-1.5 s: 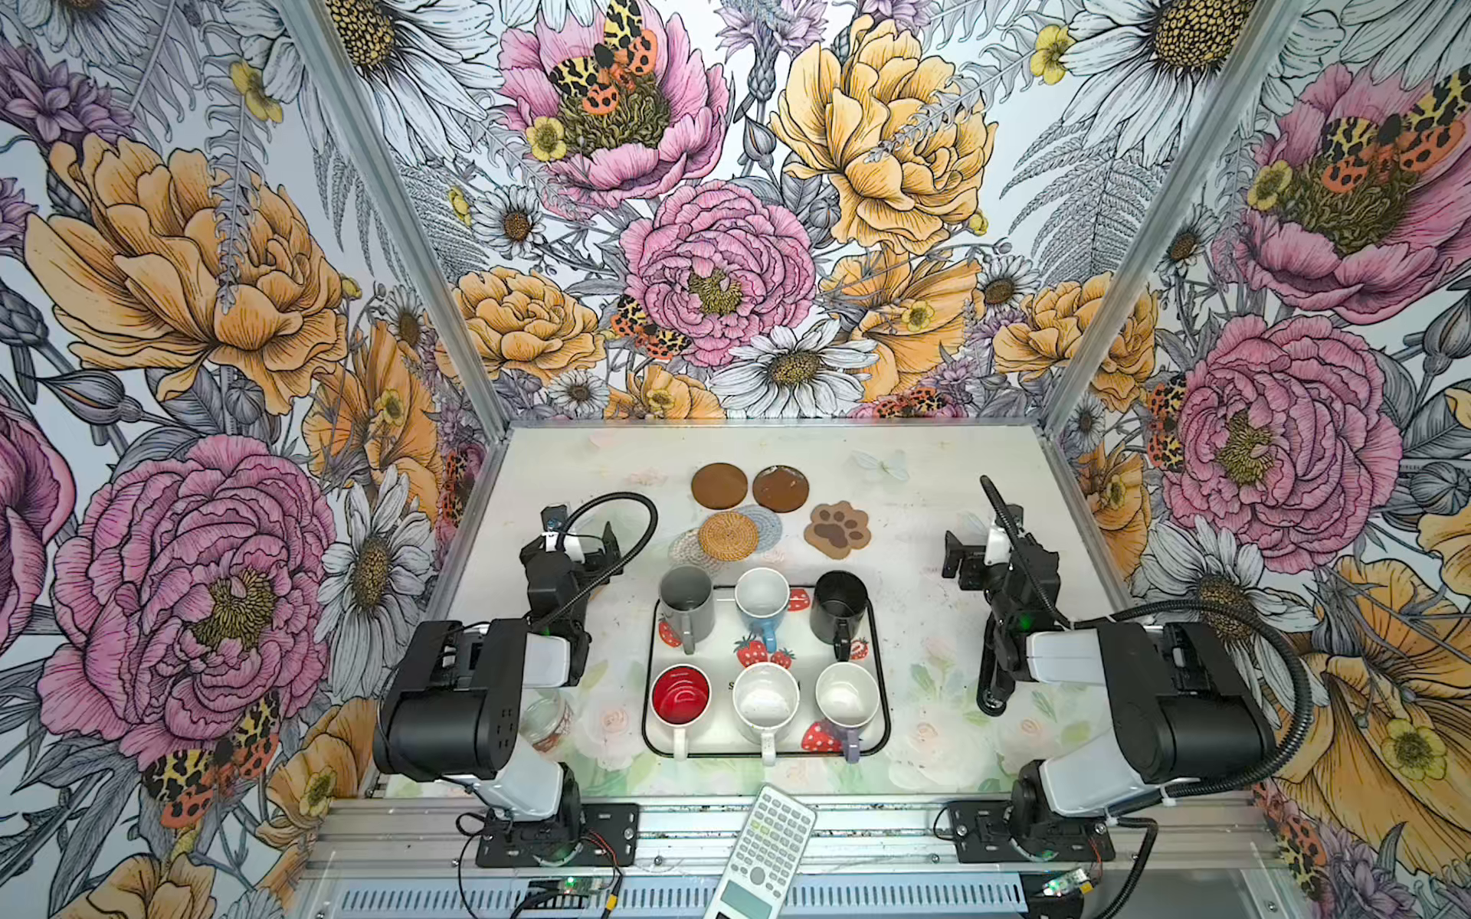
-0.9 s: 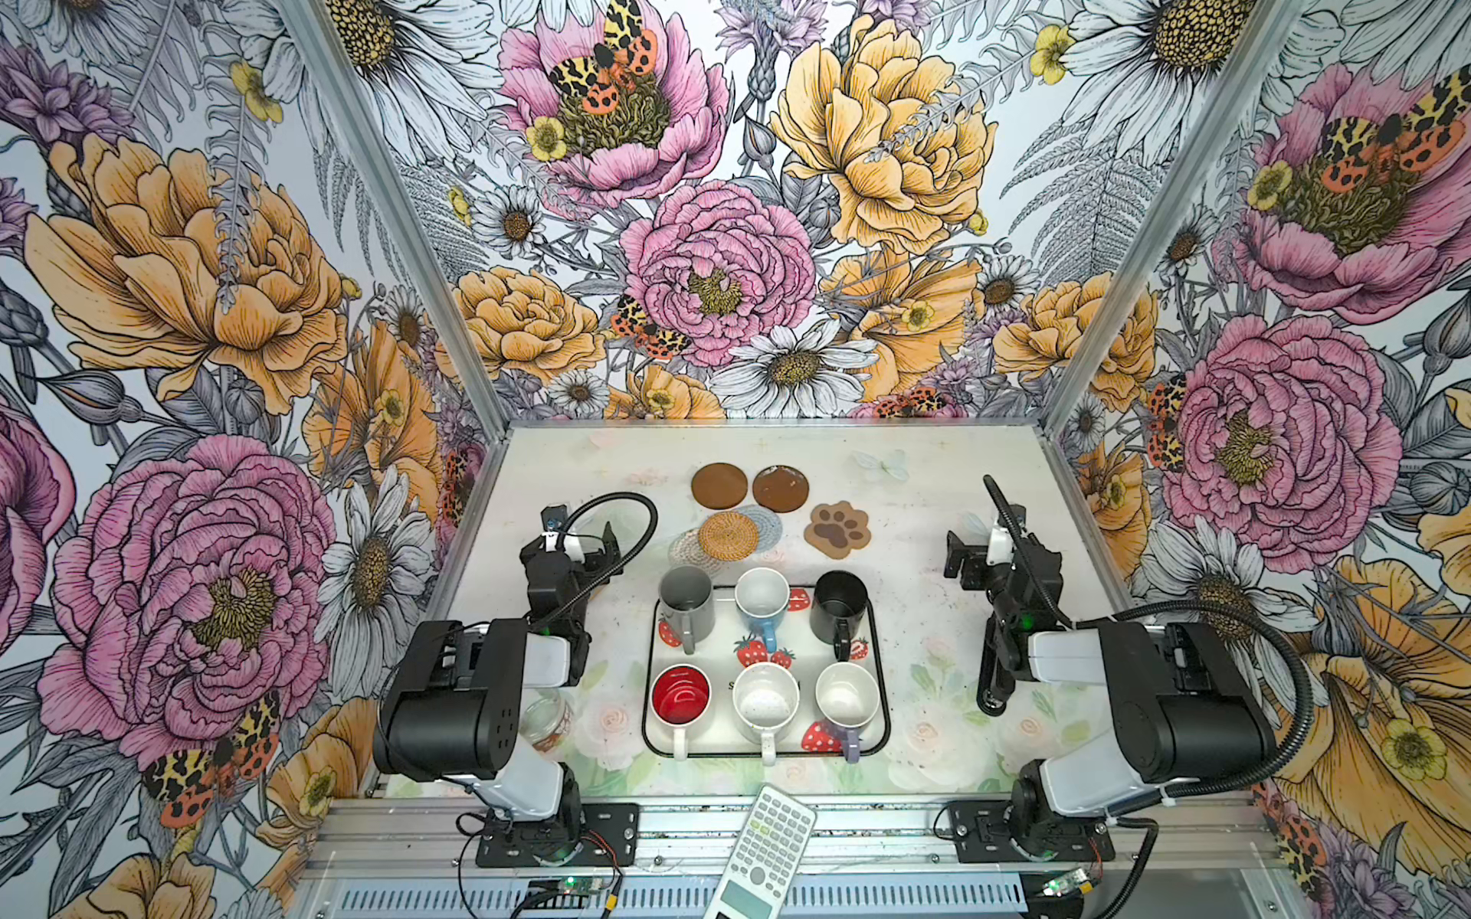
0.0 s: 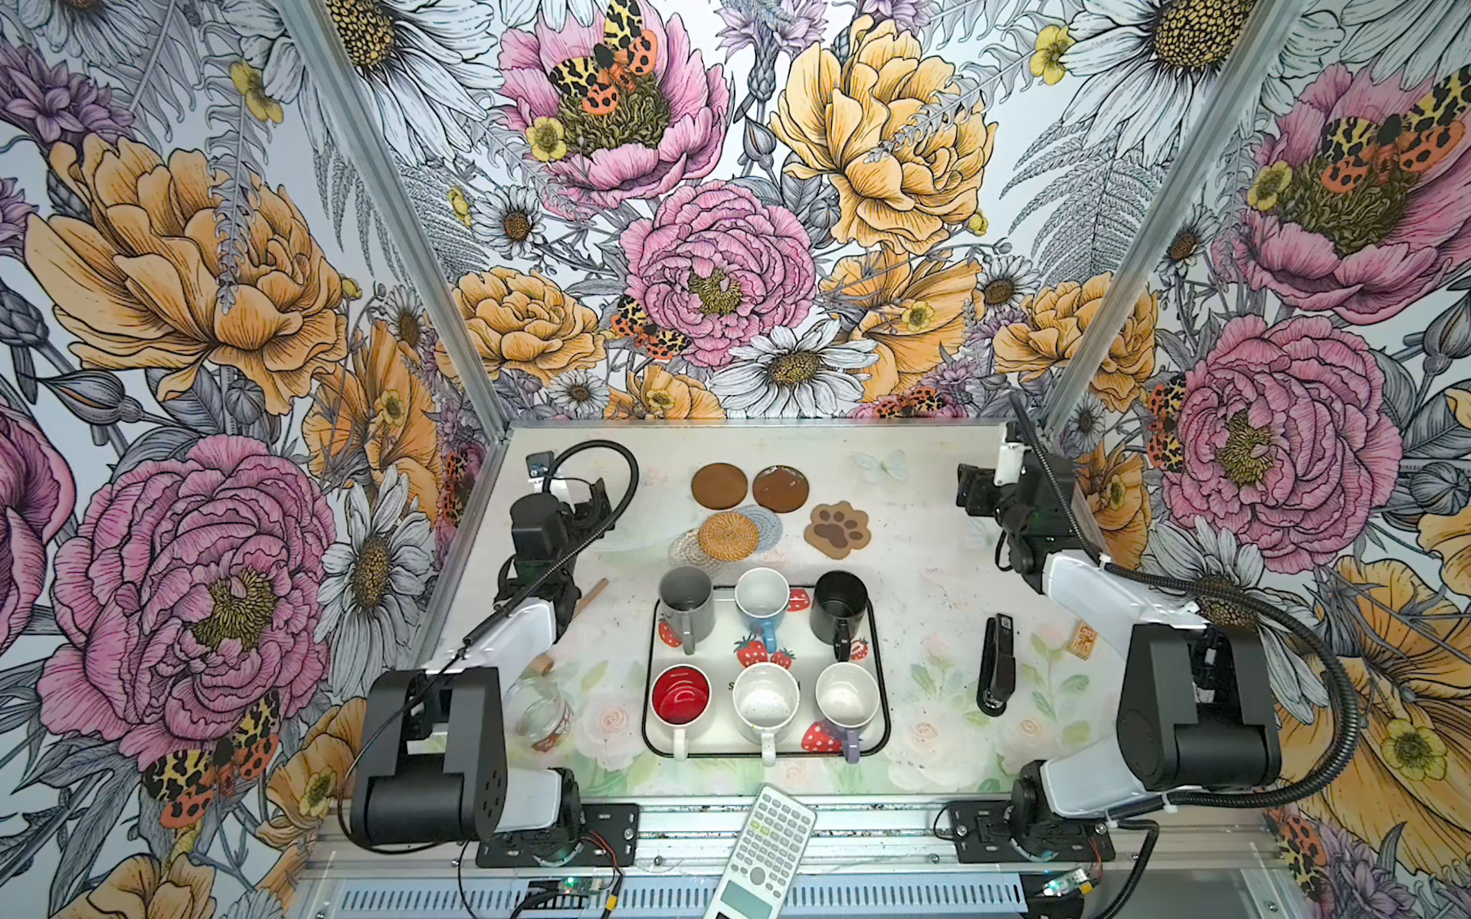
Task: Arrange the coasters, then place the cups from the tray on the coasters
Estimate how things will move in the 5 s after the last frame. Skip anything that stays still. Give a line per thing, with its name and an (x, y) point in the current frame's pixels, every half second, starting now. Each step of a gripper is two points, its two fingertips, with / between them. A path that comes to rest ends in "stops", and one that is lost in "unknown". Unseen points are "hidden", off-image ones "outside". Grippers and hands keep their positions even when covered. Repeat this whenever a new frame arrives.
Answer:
paw-shaped coaster: (837, 528) (837, 528) (837, 528) (837, 528) (839, 528) (854, 525) (861, 522) (862, 522) (862, 522) (869, 522) (890, 524)
robot's left gripper: (550, 491)/(602, 484) (619, 475)/(662, 468) (669, 487)/(713, 485) (672, 488)/(717, 488) (669, 488)/(715, 489) (667, 488)/(713, 489) (668, 488)/(714, 489) (673, 474)/(720, 475) (684, 465)/(730, 468) (688, 466)/(734, 469) (698, 471)/(744, 475)
robot's right gripper: (959, 468)/(1001, 470) (846, 477)/(881, 472) (805, 531)/(841, 517) (806, 546)/(844, 531) (809, 542)/(844, 528) (836, 528)/(870, 520) (862, 522)/(897, 518) (856, 517)/(892, 514) (825, 519)/(867, 510) (832, 528)/(874, 519) (864, 529)/(905, 521)

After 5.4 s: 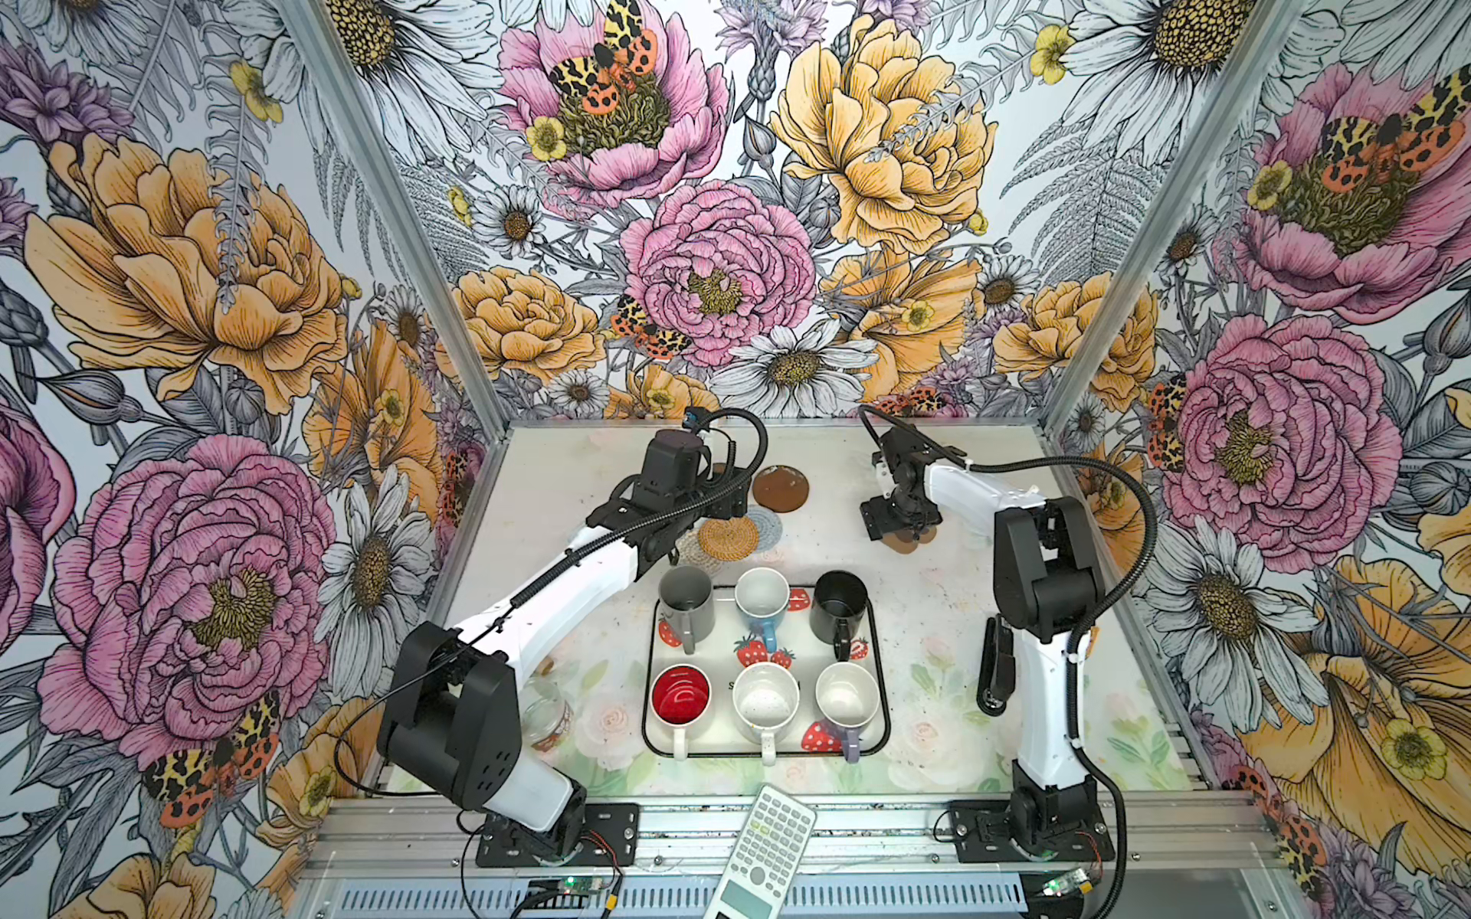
robot's left gripper: (703, 472)/(750, 478) (709, 474)/(756, 480) (711, 474)/(758, 480) (713, 474)/(760, 481) (712, 474)/(759, 480) (709, 474)/(757, 482) (726, 440)/(769, 443) (745, 454)/(779, 451) (748, 464)/(779, 458) (753, 475)/(782, 468) (772, 484)/(795, 478)
robot's right gripper: (874, 532)/(914, 522) (903, 512)/(944, 510) (911, 551)/(943, 554) (913, 545)/(943, 552) (911, 532)/(934, 540) (910, 511)/(931, 520) (904, 471)/(925, 481) (834, 457)/(854, 466) (813, 475)/(833, 484) (811, 478)/(830, 488) (808, 491)/(825, 500)

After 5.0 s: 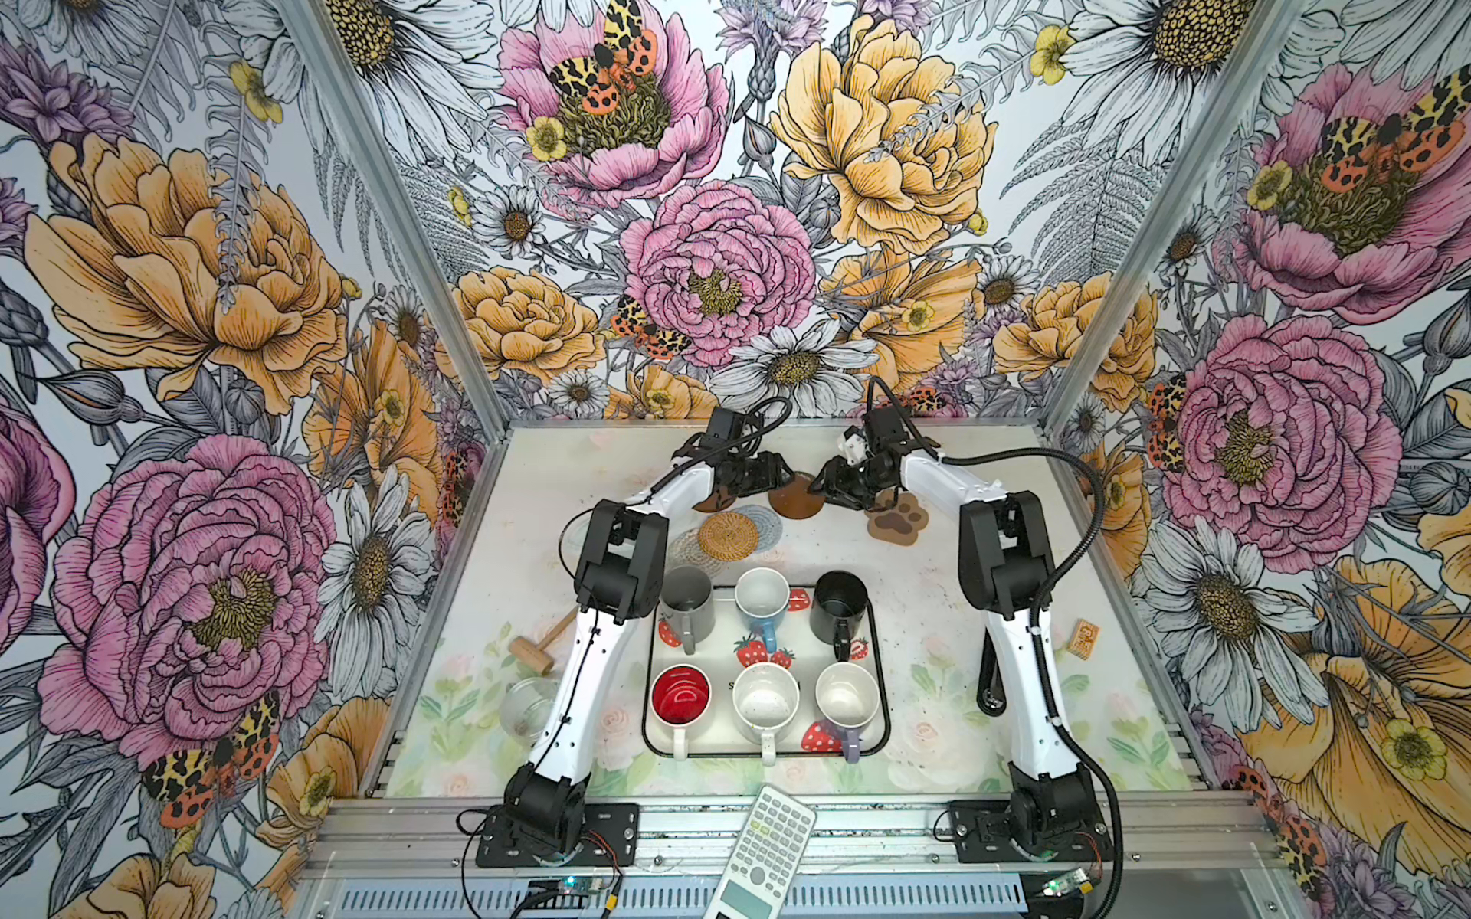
round brown coaster: (795, 496) (802, 505) (821, 512) (840, 514) (847, 516) (850, 517) stops
robot's left gripper: (772, 484)/(795, 478) (782, 492)/(805, 487) (798, 501)/(821, 497) (815, 508)/(839, 504) (824, 509)/(847, 505) (824, 510)/(847, 505) (825, 510)/(848, 505) (832, 513)/(856, 508) (814, 508)/(838, 501) (744, 456)/(767, 444) (672, 466)/(696, 453)
robot's right gripper: (808, 491)/(825, 500) (818, 506)/(833, 513) (837, 511)/(851, 518) (858, 508)/(872, 516) (870, 506)/(884, 515) (873, 508)/(890, 518) (889, 488)/(906, 499) (920, 508)/(937, 521) (893, 497)/(910, 508) (818, 476)/(834, 484) (759, 481)/(774, 489)

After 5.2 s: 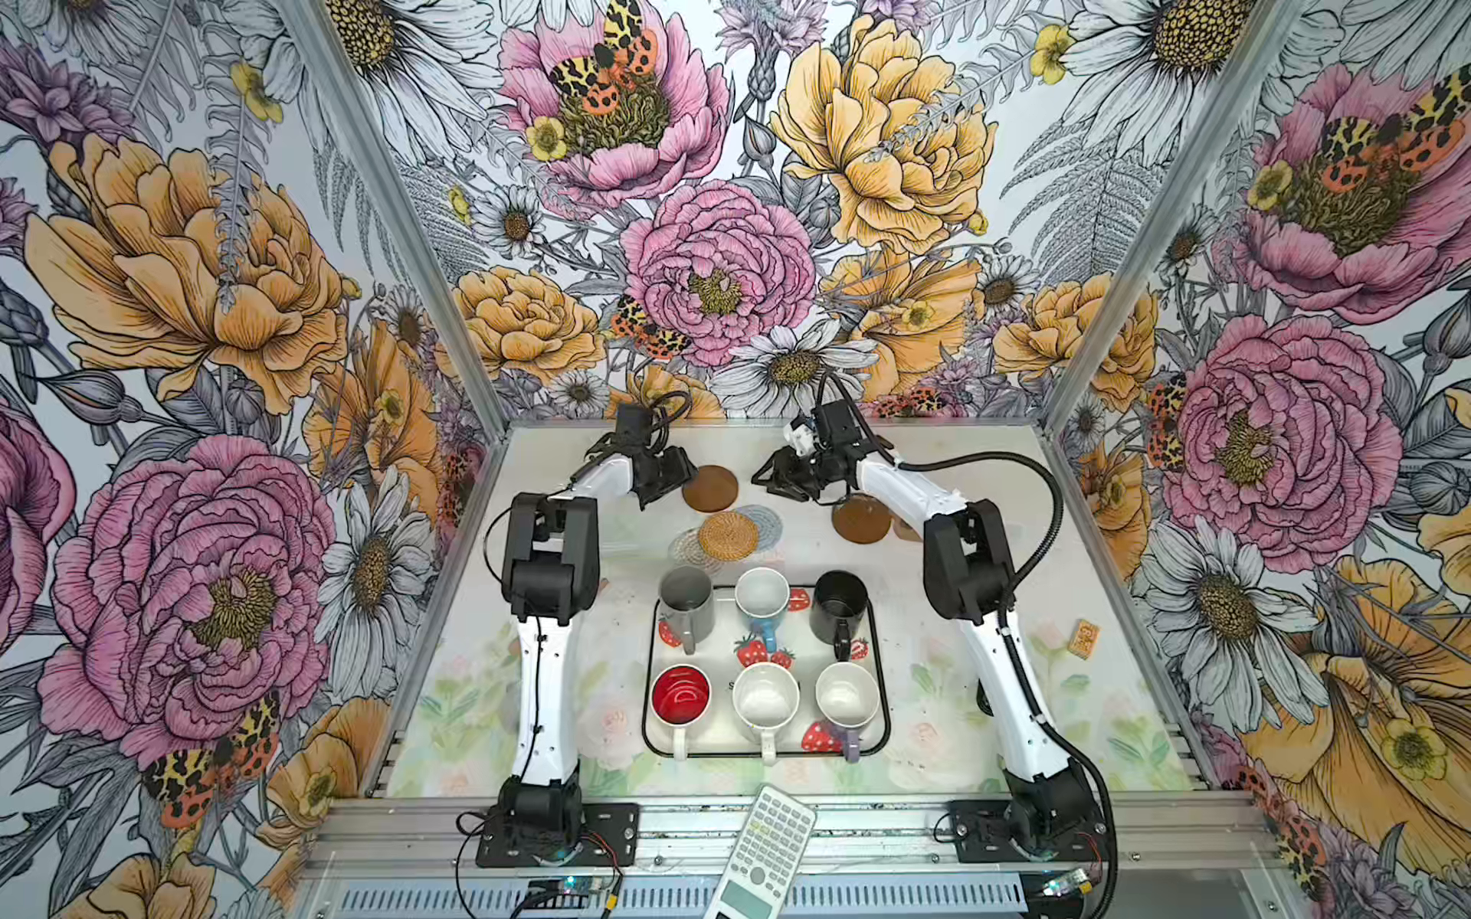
round brown coaster: (710, 487) (710, 487) (735, 490) (767, 496) (794, 507) (805, 514) (815, 518) stops
robot's left gripper: (672, 485)/(697, 472) (676, 483)/(699, 471) (713, 479)/(734, 470) (752, 480)/(772, 473) (777, 488)/(797, 482) (792, 494)/(812, 489) (799, 498)/(820, 493) (795, 500)/(821, 495) (745, 459)/(775, 457) (685, 523)/(713, 520) (695, 533)/(722, 528)
robot's right gripper: (752, 480)/(767, 489) (746, 485)/(761, 495) (749, 495)/(761, 503) (784, 503)/(796, 510) (806, 516)/(819, 523) (815, 530)/(829, 537) (827, 529)/(841, 537) (831, 524)/(851, 533) (834, 520)/(856, 529) (773, 516)/(792, 522) (761, 526)/(779, 533)

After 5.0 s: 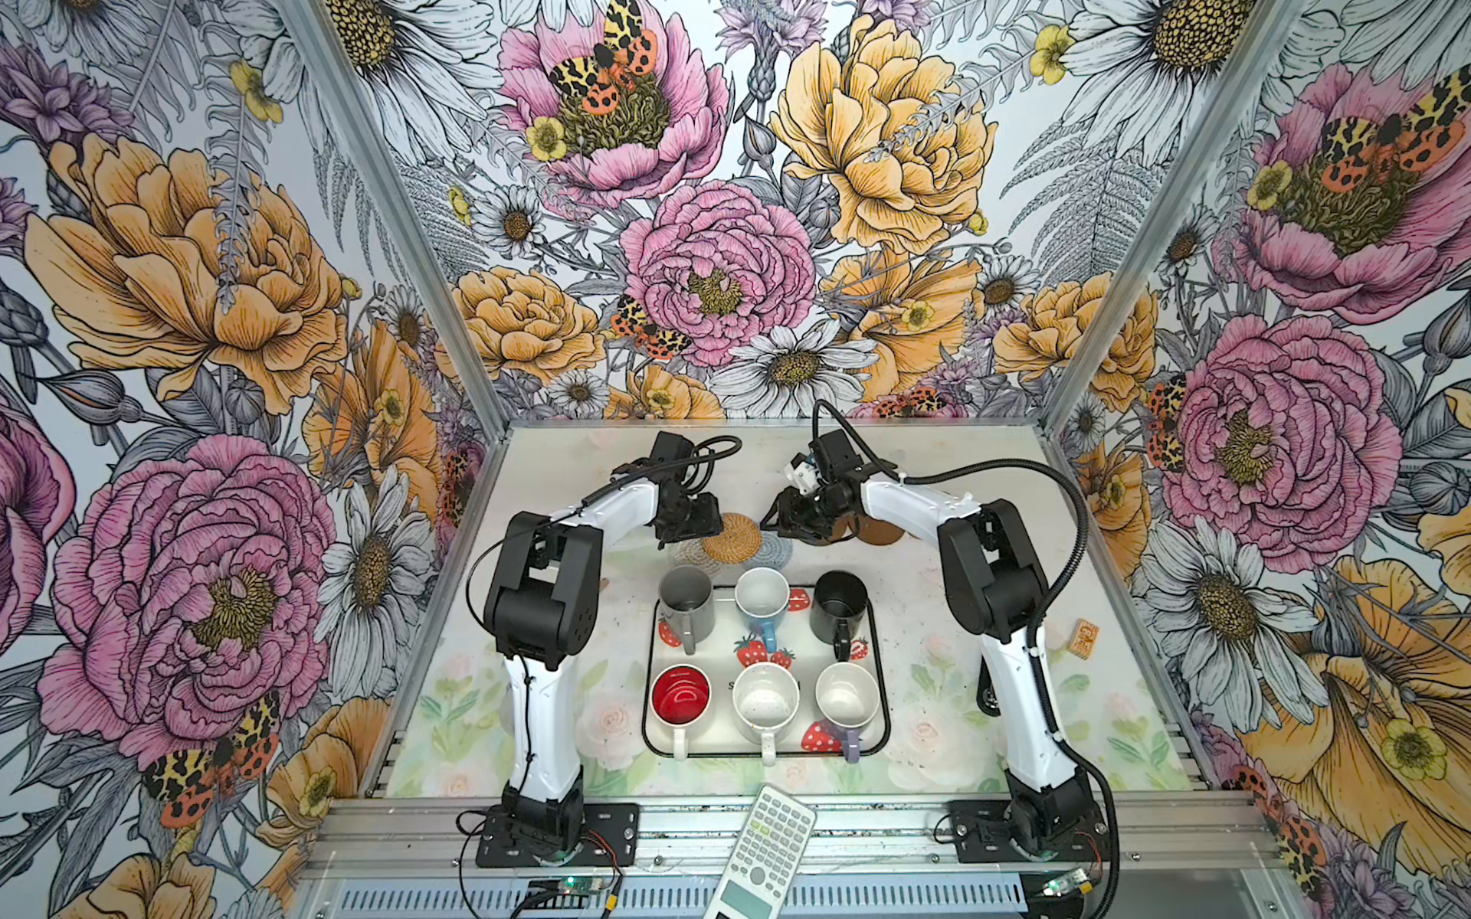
tan wicker coaster: (729, 538) (734, 538) (739, 538) (736, 523) (731, 505) (677, 509) (661, 515) (654, 521) stops
robot's left gripper: (695, 533)/(722, 528) (705, 533)/(724, 527) (716, 529)/(723, 526) (719, 518)/(721, 517) (705, 495)/(707, 494) (652, 500)/(653, 499) (619, 516)/(622, 514) (610, 523)/(629, 508) (665, 486)/(673, 482) (696, 515)/(703, 512) (703, 511)/(710, 508)
robot's right gripper: (761, 526)/(779, 533) (751, 524)/(766, 530) (748, 517)/(760, 522) (749, 505)/(760, 511) (724, 471)/(743, 482) (736, 482)/(753, 492) (746, 497)/(763, 505) (755, 519)/(766, 523) (765, 533)/(765, 533) (763, 542)/(763, 542) (757, 523)/(758, 524)

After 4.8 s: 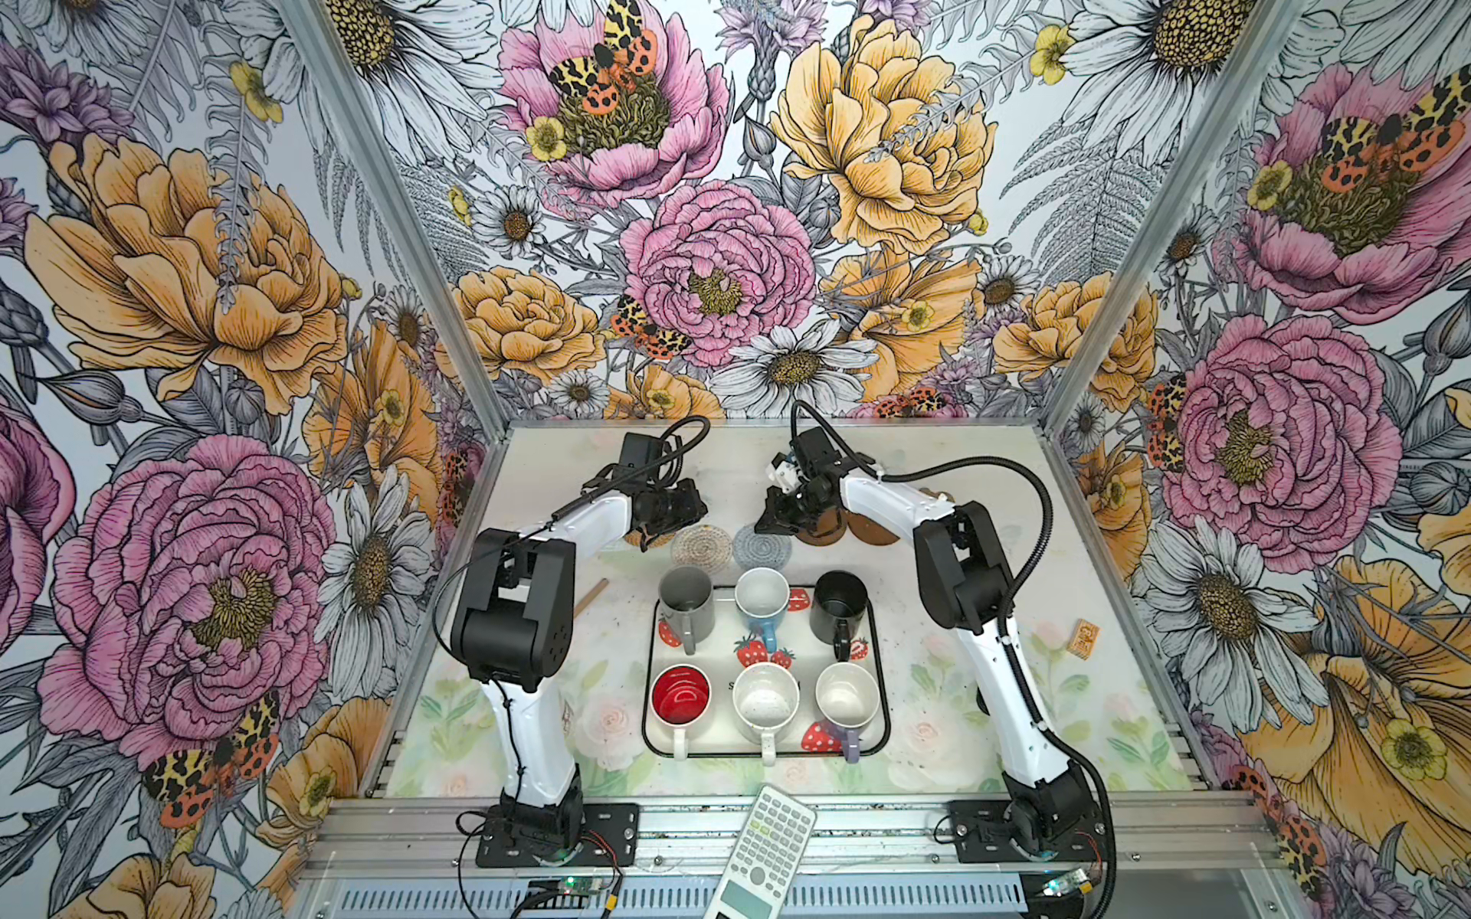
off-white woven coaster: (701, 549) (701, 549) (701, 549) (701, 544) (704, 530) (702, 519) stops
robot's left gripper: (699, 513)/(707, 510) (720, 513)/(727, 510) (719, 524)/(722, 524) (717, 544)/(718, 544) (721, 528)/(722, 528) (713, 511)/(713, 510) (712, 495)/(720, 493) (734, 507)/(746, 506) (738, 524)/(751, 523) (739, 536)/(751, 535) (741, 523)/(751, 521)
robot's right gripper: (757, 530)/(757, 530) (764, 517)/(764, 517) (776, 519)/(777, 519) (772, 558)/(773, 558) (765, 547)/(765, 547) (760, 531)/(761, 531) (781, 517)/(791, 518) (796, 550)/(813, 552) (784, 557)/(802, 559) (777, 543)/(780, 544) (776, 517)/(778, 517)

